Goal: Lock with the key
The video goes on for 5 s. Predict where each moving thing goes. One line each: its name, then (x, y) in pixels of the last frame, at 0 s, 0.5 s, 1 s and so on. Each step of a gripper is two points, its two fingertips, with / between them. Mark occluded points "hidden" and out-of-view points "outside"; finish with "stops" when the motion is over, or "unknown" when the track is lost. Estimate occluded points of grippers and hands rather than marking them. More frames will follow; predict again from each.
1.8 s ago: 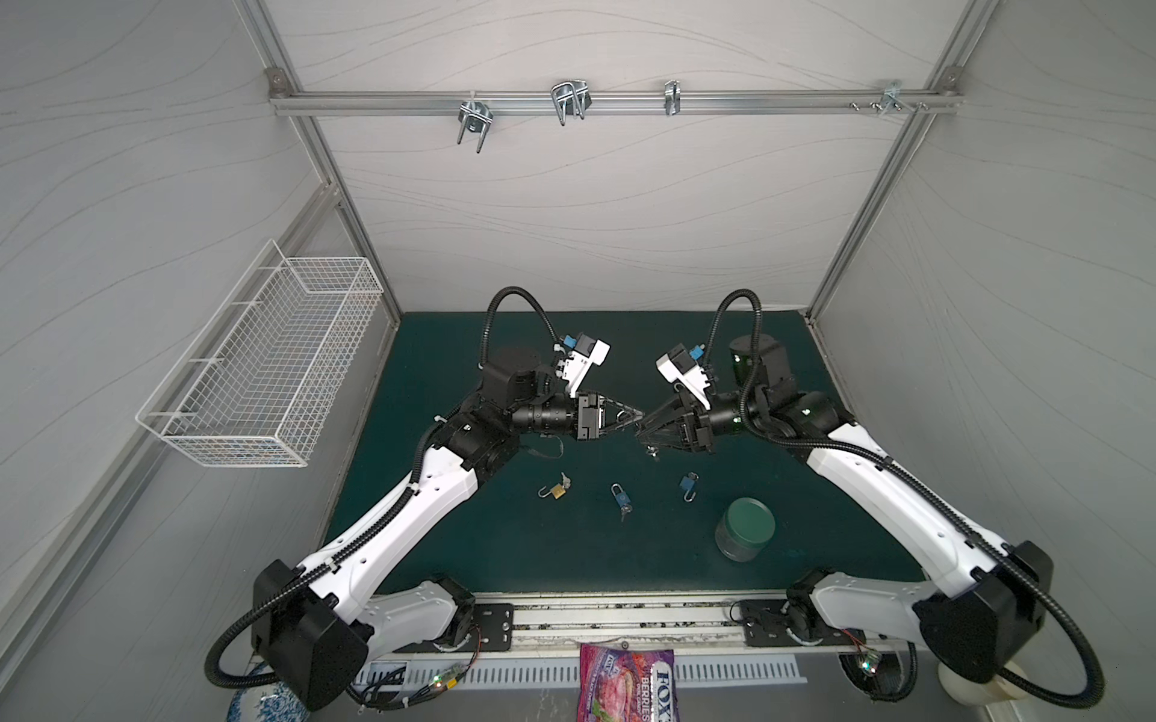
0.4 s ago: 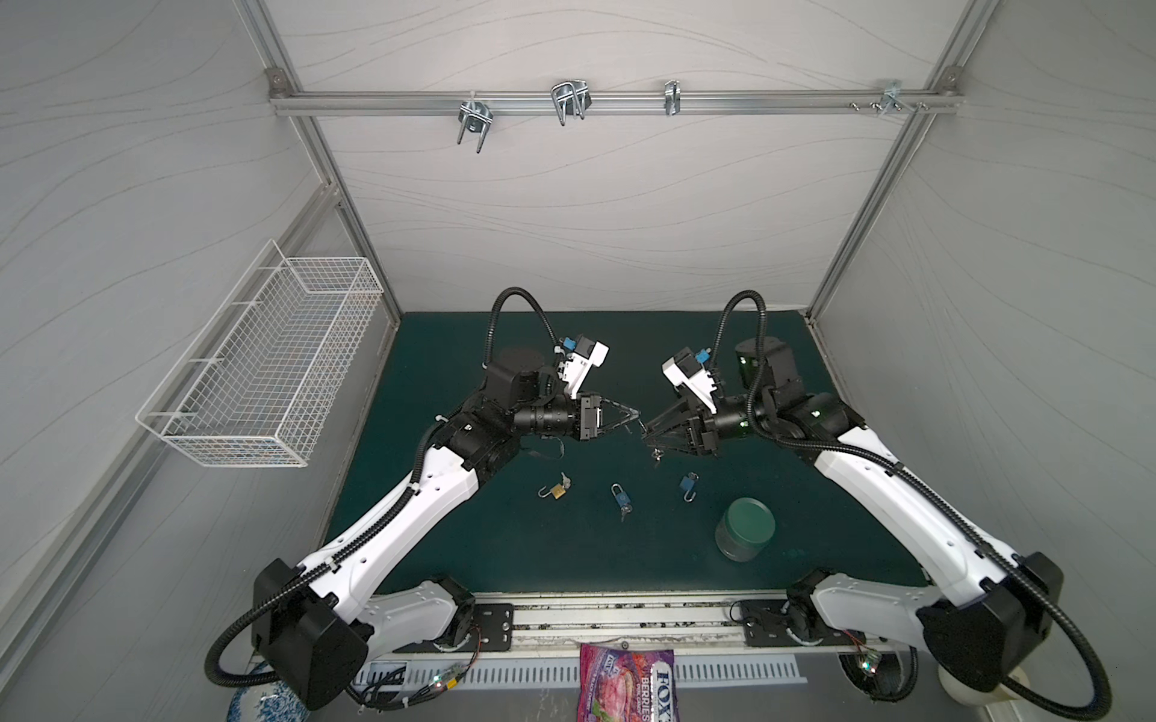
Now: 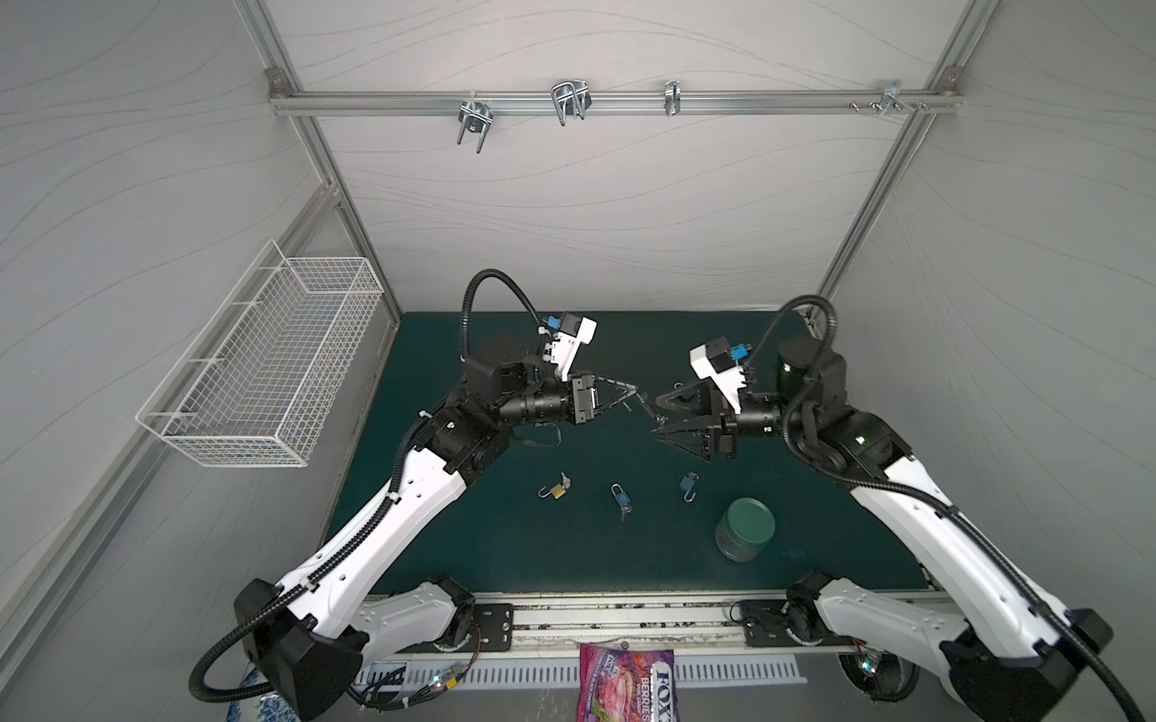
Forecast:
left gripper: (636, 386)/(636, 392) (634, 366)/(634, 372) (638, 366)/(638, 372) (638, 365)/(638, 372) (636, 365)/(636, 371) (633, 363)/(633, 370) (631, 362)/(632, 369) (630, 361)/(632, 368) (639, 359)/(641, 367) (631, 372)/(631, 379) (627, 383)/(627, 388)
right gripper: (654, 401)/(652, 435) (657, 379)/(647, 415) (648, 377)/(639, 397) (643, 381)/(637, 396) (640, 385)/(635, 395) (638, 390)/(635, 398) (638, 391)/(637, 398) (638, 390)/(638, 397) (644, 387)/(644, 394) (636, 395)/(635, 408) (647, 407)/(642, 438)

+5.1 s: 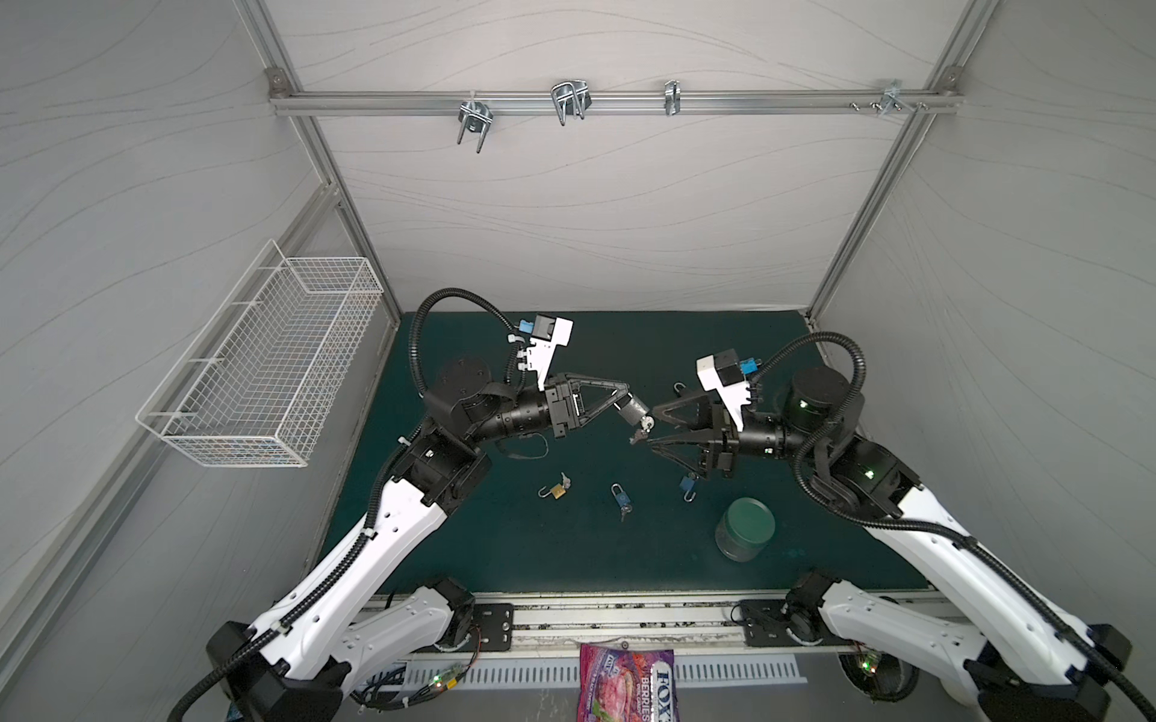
dark grey padlock: (629, 404) (630, 399) (632, 397) (623, 393) (611, 390) (594, 428) (576, 446) (569, 453) stops
silver keys on a ring: (643, 428) (650, 421) (650, 420) (654, 424) (661, 432) (663, 449) (657, 457) (654, 455) (655, 449) (656, 440) (657, 437)
left gripper: (627, 384)/(627, 390) (629, 377)/(629, 384) (630, 375)/(630, 382) (620, 371)/(620, 378) (607, 370)/(607, 377) (596, 412)/(596, 419) (576, 431)/(576, 438) (568, 438)/(568, 445) stops
right gripper: (650, 410)/(645, 444) (648, 414)/(638, 438) (645, 423)/(640, 431) (648, 428)/(647, 434) (657, 434)/(656, 441) (661, 449)/(659, 455) (655, 455)/(658, 459) (652, 452)/(657, 456) (652, 445)/(657, 447) (650, 436)/(657, 440) (648, 431)/(661, 439)

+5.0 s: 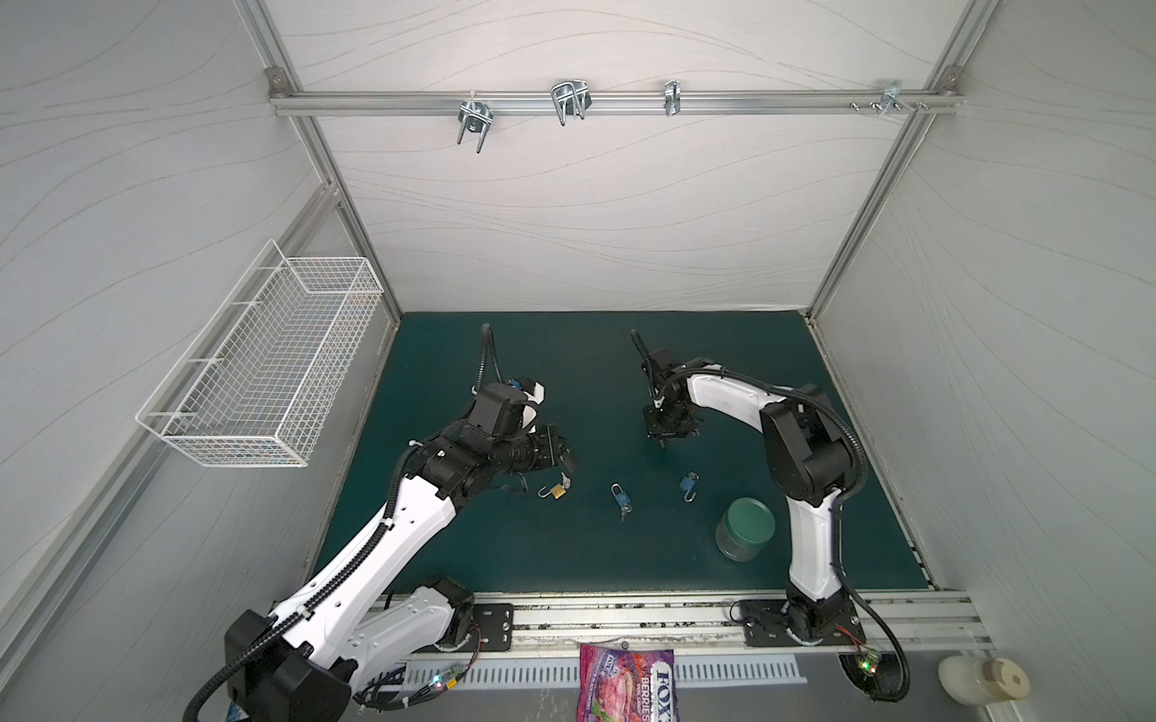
dark grey padlock: (569, 460) (574, 442) (605, 431) (624, 428) (626, 428) (625, 428) (638, 431) (649, 419) (651, 406) (652, 395) (652, 395)
left gripper: (567, 446)/(567, 453) (573, 426)/(573, 433) (600, 415)/(600, 422) (620, 410)/(620, 417) (623, 410)/(623, 417) (619, 408)/(619, 420) (619, 408)/(616, 419) (609, 413)/(606, 424) (601, 414)/(598, 427) stops
right gripper: (648, 431)/(661, 439) (661, 408)/(665, 422) (672, 412)/(677, 428) (628, 452)/(644, 465) (619, 429)/(628, 441) (618, 426)/(624, 434) (634, 430)/(638, 438) (646, 420)/(650, 427) (647, 405)/(653, 412) (648, 393)/(656, 401) (645, 393)/(660, 402)

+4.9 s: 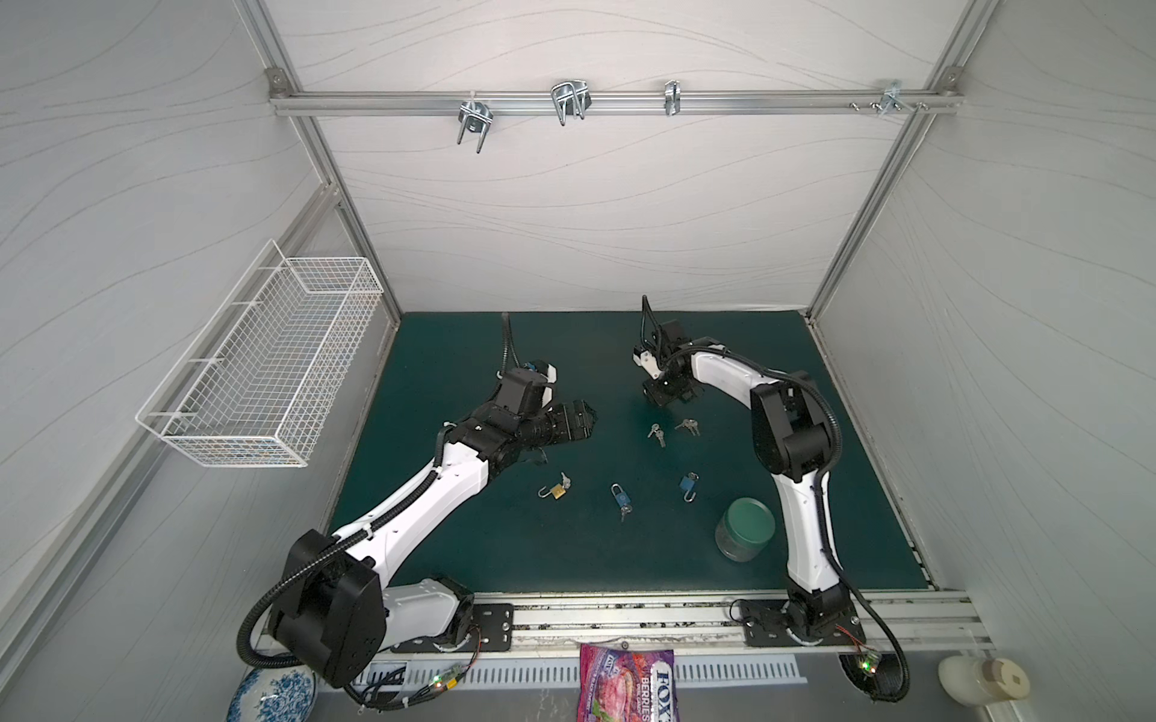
blue padlock with keys: (621, 500) (621, 500) (621, 500) (621, 500) hidden hidden hidden hidden (636, 467) stops
left gripper: (594, 412)/(592, 428) (588, 423)/(586, 439) (609, 474)/(606, 490) (573, 460)/(576, 473) (558, 458)/(562, 472) (553, 458)/(557, 472) (558, 456)/(562, 469) (581, 448)/(582, 463) (605, 441)/(602, 457) (626, 447)/(622, 459) (632, 450)/(630, 458)
right gripper: (645, 393)/(659, 403) (648, 389)/(661, 401) (648, 458)/(661, 476) (630, 502)/(644, 525) (614, 502)/(629, 523) (611, 500)/(623, 515) (612, 494)/(622, 506) (622, 483)/(629, 493) (631, 473)/(635, 481) stops

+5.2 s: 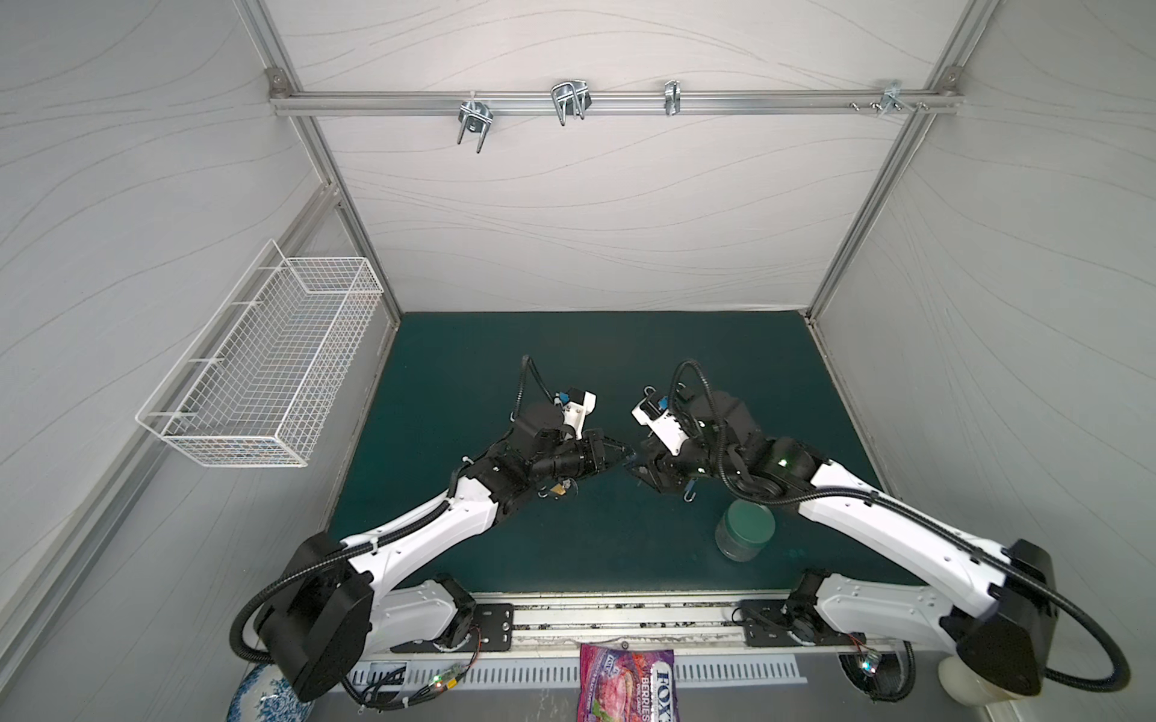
blue padlock with keys: (636, 462) (633, 435) (630, 408) (629, 404) (629, 401) (630, 397) (634, 399) (632, 404) (634, 401) (645, 410) (645, 411)
left gripper: (630, 449)/(630, 455) (624, 421)/(624, 426) (618, 392)/(618, 397) (617, 390)/(617, 395) (616, 388)/(616, 393) (621, 384)/(621, 390) (627, 383)/(627, 388) (625, 386)/(625, 393) (627, 383)/(627, 390) (624, 378)/(624, 385) (634, 388)/(632, 396)
right gripper: (630, 464)/(634, 471) (636, 430)/(630, 451) (641, 397)/(627, 431) (636, 397)/(624, 421) (630, 397)/(621, 410) (630, 399)/(627, 408) (634, 403)/(634, 410) (632, 408)/(632, 415) (634, 404)/(634, 412) (648, 413)/(648, 421) (648, 413)/(648, 421)

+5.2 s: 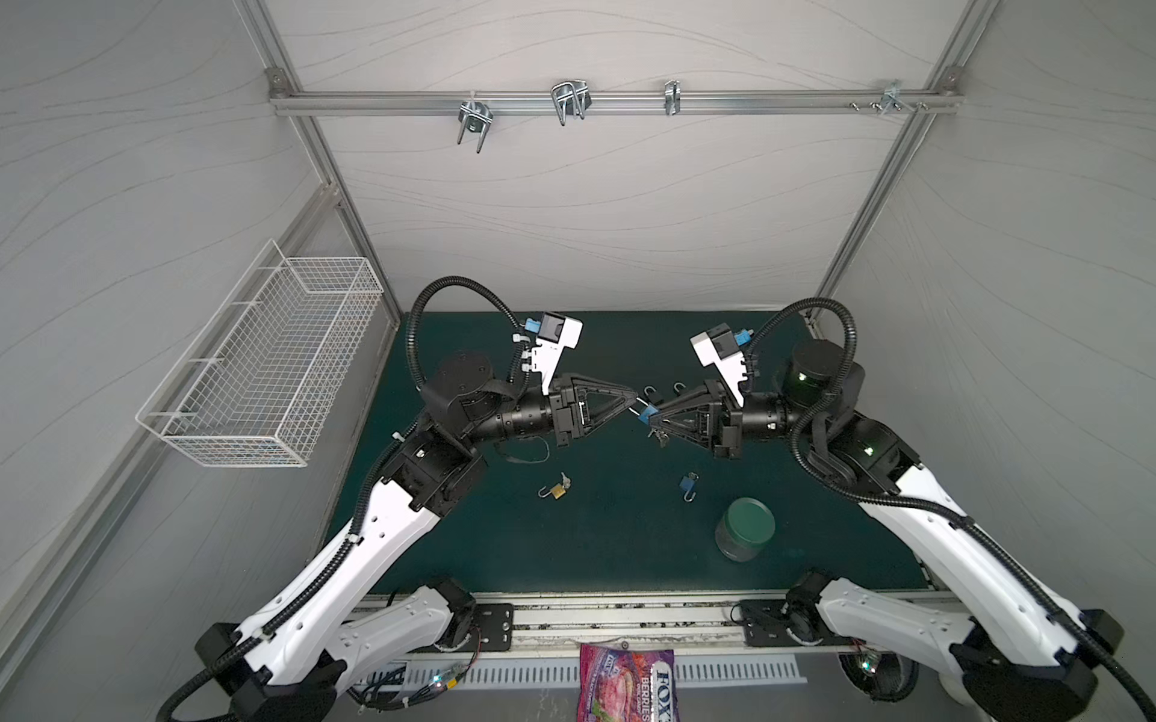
left gripper: (638, 392)/(636, 401) (637, 394)/(636, 401) (635, 396)/(635, 401) (634, 397)/(634, 403) (636, 396)/(636, 403) (639, 393)/(639, 400) (644, 388)/(644, 395) (650, 405)/(649, 412) (656, 423)/(655, 428) stops
right gripper: (648, 413)/(648, 421) (649, 413)/(649, 422) (650, 413)/(650, 422) (650, 413)/(650, 422) (651, 413)/(651, 421) (653, 411)/(653, 418) (656, 402)/(656, 411) (659, 399)/(660, 409) (662, 396)/(664, 407) stops

